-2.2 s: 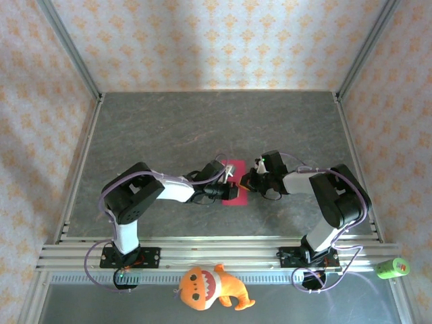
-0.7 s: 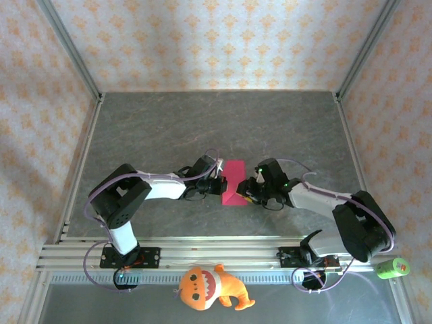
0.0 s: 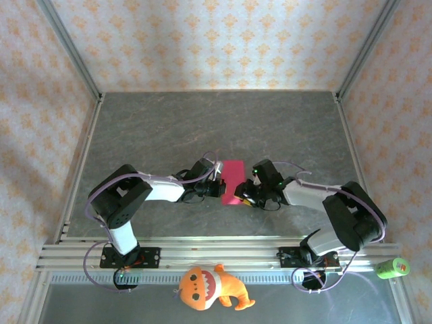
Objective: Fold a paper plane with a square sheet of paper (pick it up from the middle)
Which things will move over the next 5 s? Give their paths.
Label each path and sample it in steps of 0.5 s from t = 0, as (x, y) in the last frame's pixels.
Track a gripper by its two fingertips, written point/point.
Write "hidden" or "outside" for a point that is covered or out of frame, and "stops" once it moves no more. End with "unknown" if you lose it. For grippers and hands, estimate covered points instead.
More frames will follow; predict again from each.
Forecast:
red sheet of paper: (234, 182) (232, 180) (233, 180) (235, 179) (243, 169) (257, 160) (262, 160) (244, 173) (233, 176) stops
robot's left gripper: (225, 188)/(225, 188) (225, 188)/(225, 188) (226, 189)/(226, 189) (226, 189)/(227, 189) (209, 171)/(213, 171) (177, 170)/(191, 164) (163, 175)/(179, 165) (156, 175)/(172, 165) (177, 181)/(189, 175) (204, 176)/(212, 172) (216, 177)/(226, 173)
robot's right gripper: (235, 196)/(242, 200) (231, 184)/(237, 189) (234, 177)/(239, 181) (239, 183)/(239, 183) (248, 169)/(248, 169) (259, 158)/(259, 158) (265, 160)/(265, 160) (230, 175)/(234, 174) (233, 168)/(239, 171) (240, 176)/(240, 176) (242, 179)/(242, 179)

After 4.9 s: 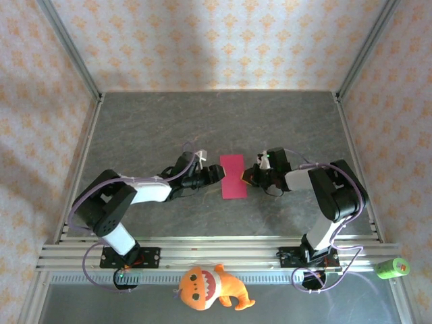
red sheet of paper: (233, 176) (233, 177) (234, 177) (234, 177) (234, 177) (231, 176) (225, 174) stops
robot's left gripper: (214, 177)/(224, 173) (219, 180)/(228, 177) (222, 181)/(228, 179) (222, 182)/(226, 181) (223, 182)/(224, 182) (224, 178)/(224, 178) (217, 174)/(217, 174) stops
robot's right gripper: (242, 178)/(242, 178) (242, 179)/(242, 179) (242, 178)/(242, 178) (242, 179)/(242, 179) (242, 179)/(242, 179) (242, 178)/(246, 181) (234, 183)/(240, 183) (220, 201)/(231, 191) (223, 198)/(234, 189) (224, 192)/(232, 186) (225, 192)/(231, 188)

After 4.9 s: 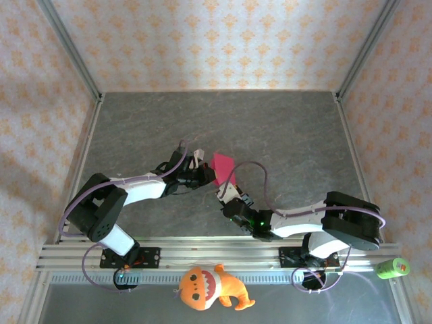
red sheet of paper: (223, 173) (223, 173) (222, 180) (220, 186) (219, 191) stops
robot's left gripper: (216, 177)/(217, 176) (216, 176)/(217, 176) (203, 172)/(212, 168) (200, 170)/(207, 166) (215, 169)/(216, 169) (218, 179)/(218, 179) stops
robot's right gripper: (224, 193)/(231, 188) (226, 192)/(226, 191) (219, 194)/(219, 194) (215, 201)/(215, 201) (216, 206)/(216, 206) (216, 208)/(216, 208) (222, 200)/(222, 200) (223, 199)/(223, 199) (226, 198)/(226, 198) stops

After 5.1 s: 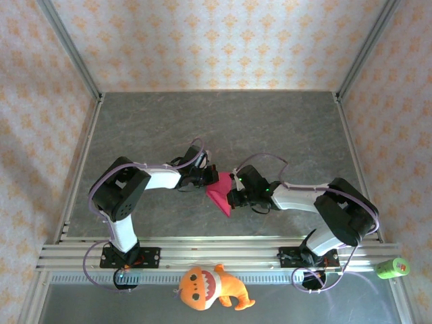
robot's left gripper: (217, 178)/(217, 178) (217, 178)/(217, 178) (217, 178)/(217, 178) (216, 177)/(217, 177) (214, 178)/(214, 177) (219, 192)/(219, 192) (216, 197)/(216, 196) (222, 190)/(223, 190) (219, 197)/(219, 197) stops
robot's right gripper: (228, 199)/(228, 199) (228, 199)/(228, 199) (229, 200)/(229, 200) (228, 199)/(228, 199) (227, 198)/(227, 198) (227, 198)/(227, 198) (226, 198)/(226, 198) (226, 198)/(226, 198) (226, 197)/(226, 197) (221, 188)/(224, 188) (223, 204)/(223, 204)

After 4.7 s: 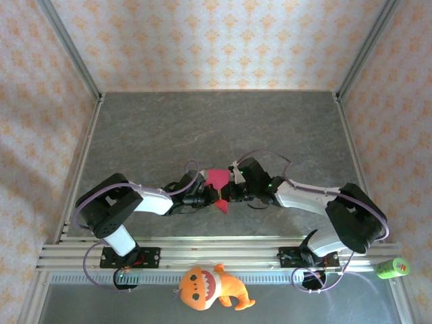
robot's left gripper: (219, 197)/(219, 196) (219, 197)/(219, 196) (219, 197)/(219, 197) (219, 197)/(219, 197) (219, 197)/(219, 197) (219, 197)/(220, 196) (221, 196)/(221, 196) (222, 188)/(223, 188) (214, 194)/(214, 194) (209, 189)/(209, 189) (207, 180)/(208, 180)
robot's right gripper: (221, 195)/(221, 195) (221, 207)/(221, 207) (225, 213)/(225, 213) (219, 209)/(219, 209) (225, 219)/(225, 219) (219, 206)/(219, 206) (226, 211)/(226, 211) stops

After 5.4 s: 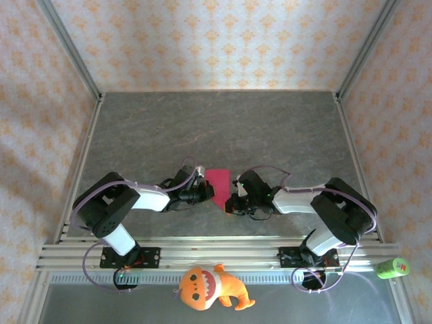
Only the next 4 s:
robot's left gripper: (214, 192)/(214, 192) (214, 191)/(215, 191) (215, 191)/(216, 191) (215, 191)/(216, 191) (216, 191)/(216, 191) (216, 190)/(216, 190) (215, 190)/(215, 190) (224, 198)/(224, 198) (221, 198)/(221, 198)
robot's right gripper: (225, 210)/(225, 210) (216, 200)/(216, 200) (226, 208)/(226, 208) (216, 202)/(216, 202) (227, 213)/(227, 213) (227, 208)/(227, 208) stops

